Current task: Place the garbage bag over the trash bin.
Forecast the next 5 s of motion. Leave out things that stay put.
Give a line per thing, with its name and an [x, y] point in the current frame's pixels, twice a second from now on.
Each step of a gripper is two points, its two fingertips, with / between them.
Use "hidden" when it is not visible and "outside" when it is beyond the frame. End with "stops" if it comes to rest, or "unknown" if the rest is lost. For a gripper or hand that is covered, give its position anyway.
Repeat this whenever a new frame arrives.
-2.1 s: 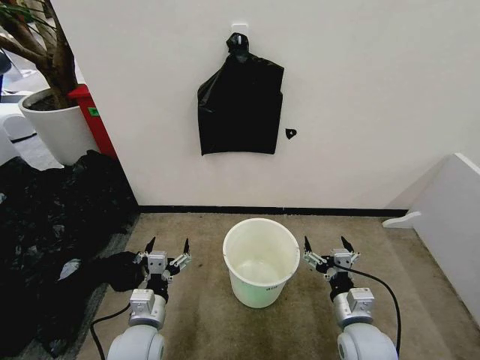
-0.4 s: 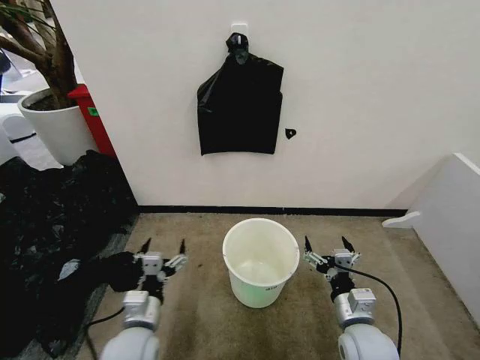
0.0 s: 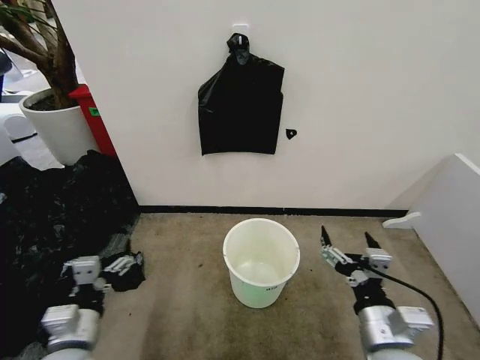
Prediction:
robot's left gripper: [92, 244]/[130, 241] [37, 231]/[88, 229] [48, 229]/[97, 232] [53, 230]/[101, 234] [51, 227]/[100, 229] [77, 209]/[123, 216] [69, 208]/[116, 214] [62, 207]/[111, 213] [58, 208]/[107, 214] [56, 211]/[105, 216] [54, 211]/[104, 216]
robot's right gripper: [361, 231]/[324, 228] [372, 228]/[335, 222] [366, 227]/[329, 223] [363, 227]/[327, 222] [345, 204]/[324, 192] [315, 158]/[308, 136] [268, 110]/[263, 83] [242, 63]/[236, 28] [244, 62]/[238, 29] [242, 51]/[239, 34] [241, 48]/[239, 38]

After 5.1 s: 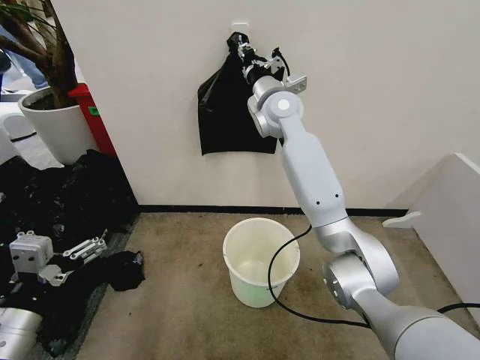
robot's right gripper: [242, 48]/[240, 38] [242, 44]/[242, 44] [245, 58]/[245, 57] [243, 93]/[243, 92] [241, 131]/[241, 131] [240, 153]/[240, 153] [244, 132]/[244, 132] [241, 136]/[241, 136] [246, 154]/[246, 154] [249, 141]/[244, 130] [252, 146]/[246, 125]

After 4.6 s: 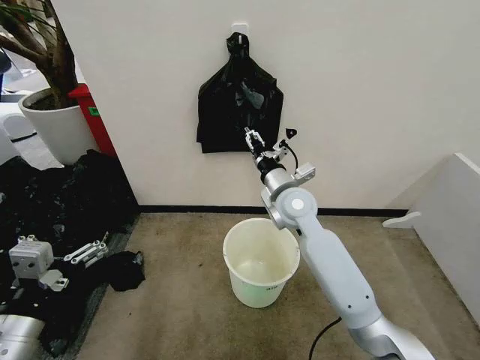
robot's right gripper: [249, 139]/[245, 124] [252, 145]/[246, 125] [243, 132]/[237, 110] [245, 123]/[241, 108] [245, 124]/[244, 121] [244, 130]/[244, 130] [244, 145]/[244, 145] [242, 155]/[242, 155] [242, 165]/[242, 165] [241, 171]/[241, 171] [239, 172]/[239, 172]

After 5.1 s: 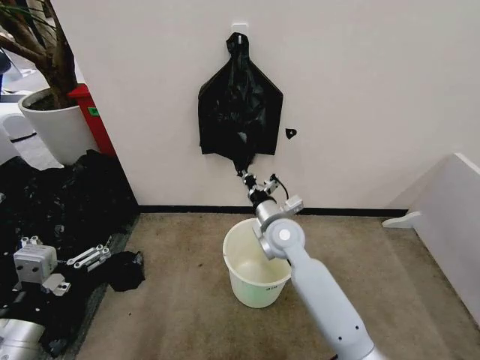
robot's left gripper: [58, 215]/[108, 222] [65, 209]/[114, 218] [83, 184]/[128, 195] [107, 152]/[149, 167] [104, 147]/[144, 160] [103, 139]/[142, 147] [110, 125]/[147, 131] [125, 109]/[160, 113] [144, 91]/[178, 96] [144, 82]/[179, 88] [121, 106]/[157, 117]
robot's right gripper: [241, 166]/[241, 165] [240, 148]/[240, 148] [239, 152]/[239, 152] [222, 153]/[222, 153] [223, 152]/[223, 152] stops

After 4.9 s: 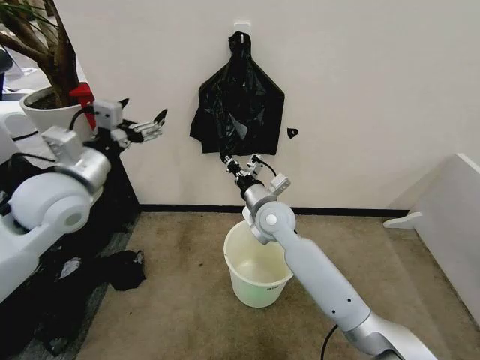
robot's left gripper: [127, 99]/[163, 108] [114, 109]/[151, 121] [173, 82]/[205, 96] [196, 99]/[220, 122] [209, 106]/[229, 130] [216, 100]/[234, 125] [196, 94]/[214, 120] [175, 83]/[201, 105] [210, 95]/[234, 117] [222, 104]/[244, 125] [234, 98]/[256, 121]
robot's right gripper: [225, 152]/[225, 151] [224, 151]/[224, 151] [225, 152]/[225, 152] [233, 155]/[233, 155] [230, 156]/[230, 156] [229, 157]/[229, 157] [236, 154]/[236, 154] [243, 152]/[243, 152] [241, 152]/[241, 152] [242, 155]/[242, 155] [246, 154]/[246, 154]

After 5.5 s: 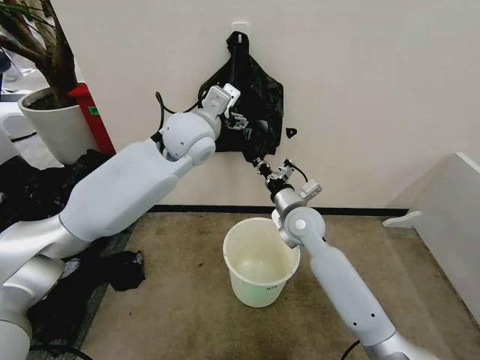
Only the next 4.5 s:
black plastic garbage bag: [243, 106] [243, 106] [245, 106] [245, 104] [244, 102] [243, 100] [244, 100] [243, 99] [242, 96] [239, 92]
robot's left gripper: [218, 94]/[245, 112] [220, 105]/[246, 118] [229, 109]/[240, 114] [227, 107]/[227, 107] [227, 94]/[227, 94] [234, 94]/[234, 94] [236, 90]/[236, 90] [239, 88]/[239, 88] [232, 87]/[232, 87] [206, 86]/[206, 86]
robot's right gripper: [256, 154]/[256, 154] [256, 152]/[256, 152] [257, 153]/[257, 153] [262, 153]/[262, 153] [272, 152]/[266, 148] [291, 122]/[269, 113] [278, 113]/[248, 111] [285, 109]/[256, 107] [289, 103]/[269, 101] [282, 97]/[279, 96]

